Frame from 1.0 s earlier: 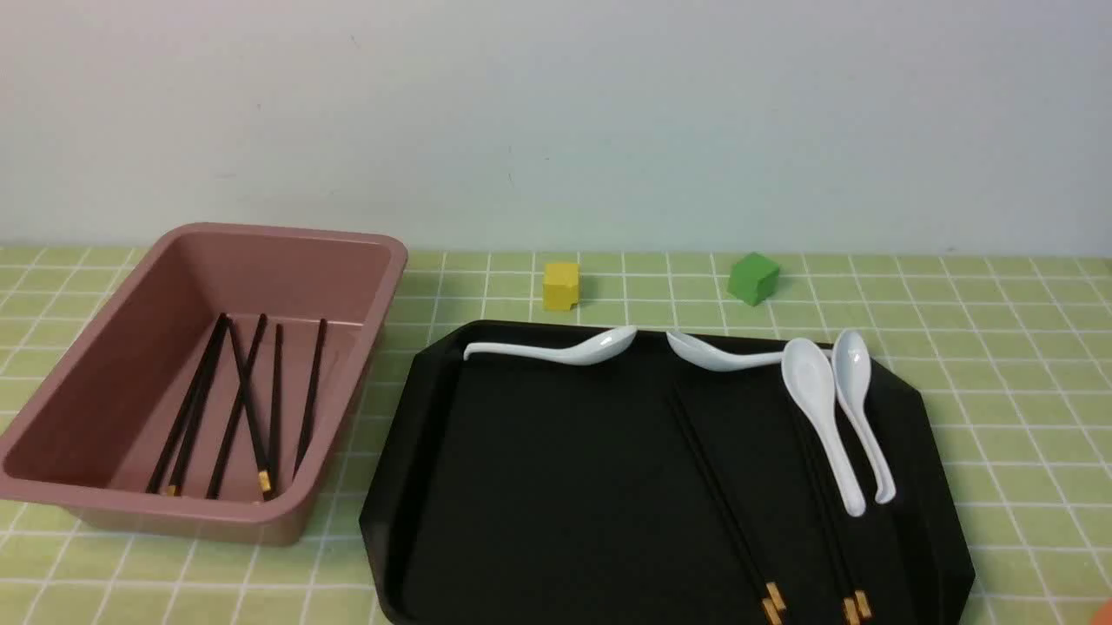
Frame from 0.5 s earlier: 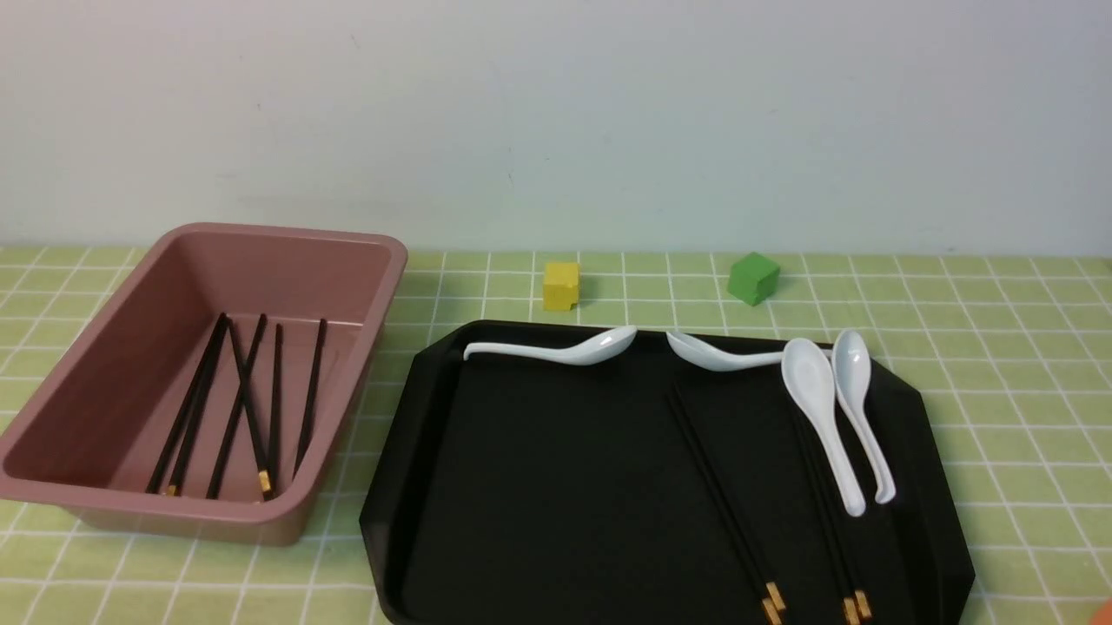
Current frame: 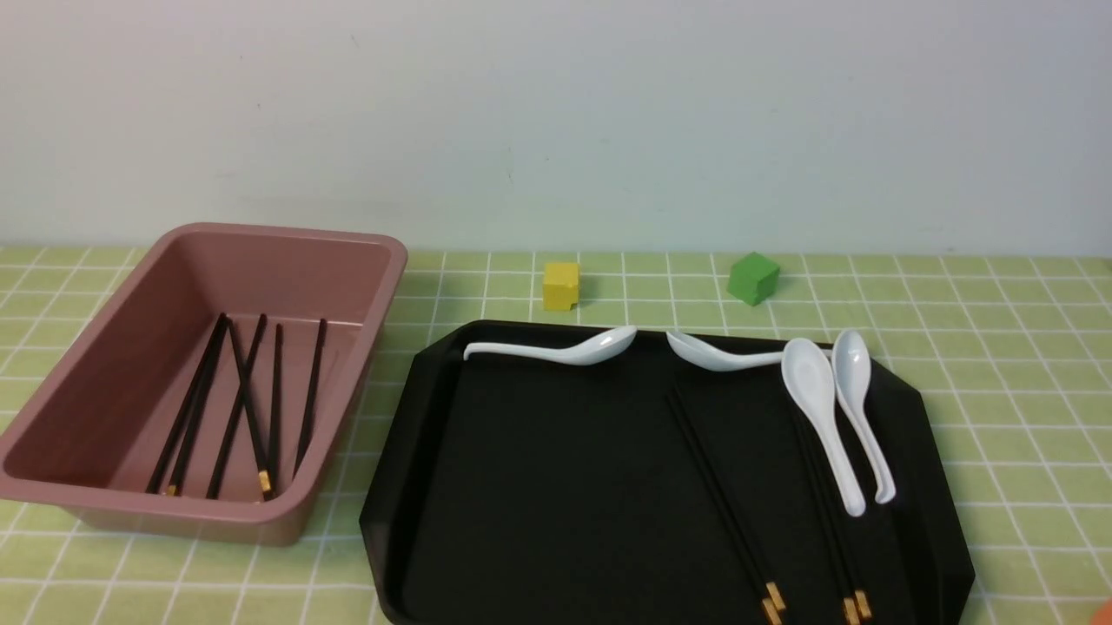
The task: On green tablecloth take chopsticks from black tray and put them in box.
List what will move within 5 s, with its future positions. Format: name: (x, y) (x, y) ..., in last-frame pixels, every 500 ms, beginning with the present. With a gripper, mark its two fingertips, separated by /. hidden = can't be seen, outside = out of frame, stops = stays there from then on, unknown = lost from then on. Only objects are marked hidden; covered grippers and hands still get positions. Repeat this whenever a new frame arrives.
pair of black chopsticks with gold ends: (725, 505) (725, 505) (725, 505) (725, 505) (725, 505) (725, 505) (725, 505) (725, 506) (695, 466) (537, 299) (372, 360)
robot's right gripper: outside outside outside outside outside outside (751, 560)/(793, 551) (745, 587)/(771, 581) (758, 570)/(776, 565) (482, 333)/(502, 334) (227, 373)/(253, 372)

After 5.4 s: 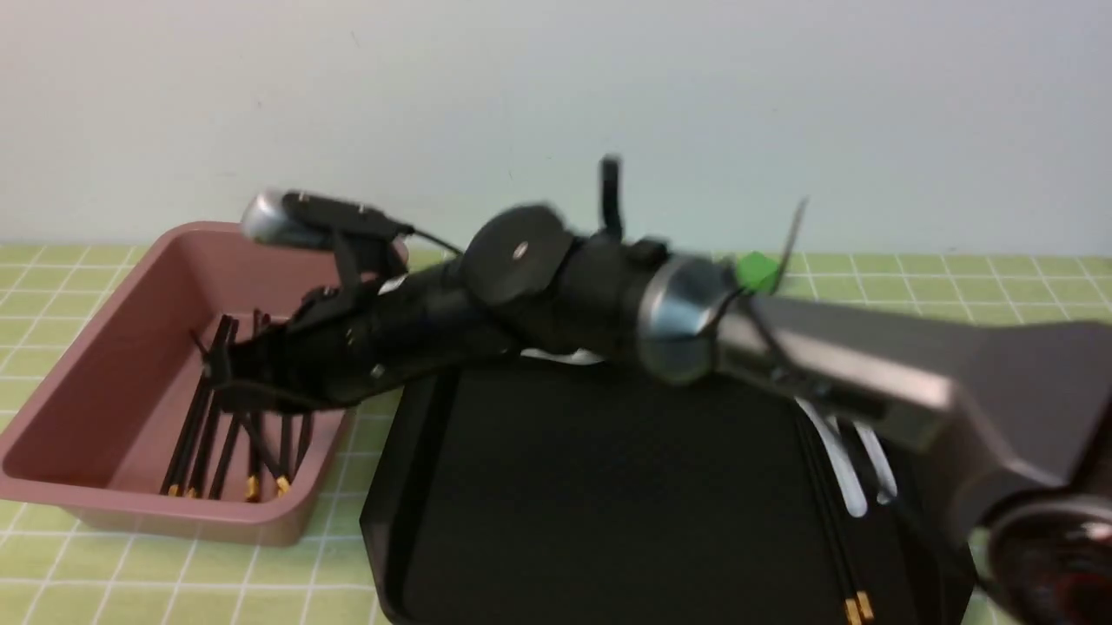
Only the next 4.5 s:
robot's right gripper: (226, 399)/(236, 398) (574, 249)/(575, 248) (1001, 375)/(1003, 374) (952, 474)/(957, 471) (953, 473)/(959, 468) (1035, 544)/(1044, 539) outside outside stops

